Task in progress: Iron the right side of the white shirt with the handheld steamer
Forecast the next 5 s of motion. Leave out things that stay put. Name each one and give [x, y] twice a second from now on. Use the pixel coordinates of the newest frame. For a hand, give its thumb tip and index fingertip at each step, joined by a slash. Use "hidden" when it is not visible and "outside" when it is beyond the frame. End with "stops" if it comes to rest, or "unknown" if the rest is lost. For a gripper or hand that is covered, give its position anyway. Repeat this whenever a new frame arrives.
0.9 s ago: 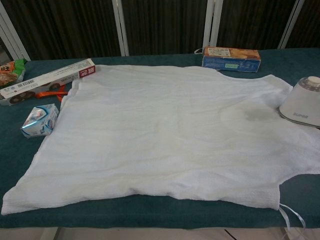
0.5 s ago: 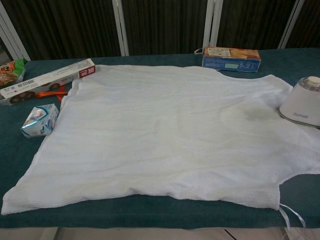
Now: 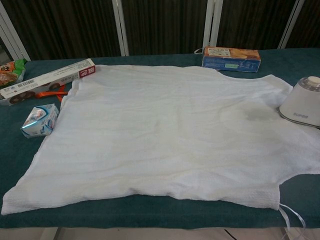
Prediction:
white handheld steamer: [309, 104] [307, 104] [308, 105] [310, 106] [311, 107] [309, 107] [308, 104] [298, 96] [274, 90] [243, 103] [238, 125]
silver and black robot hand: outside outside outside outside outside outside outside [305, 98]/[307, 78] [282, 95]/[281, 77] [250, 106]/[245, 89] [247, 128]/[240, 109]

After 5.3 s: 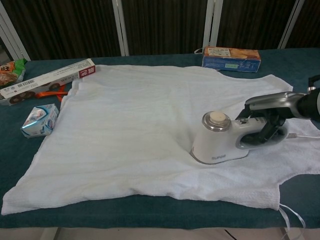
white handheld steamer: [235, 137] [245, 123] [256, 101] [258, 94] [255, 105] [257, 124] [265, 127] [284, 110] [299, 100] [309, 99] [310, 105]
silver and black robot hand: [245, 140]/[238, 121] [252, 126]/[246, 107] [261, 104]/[257, 86] [262, 98]/[260, 81] [260, 109]/[257, 92] [265, 128]/[257, 110] [274, 131]/[265, 113] [293, 112]/[288, 94] outside outside outside

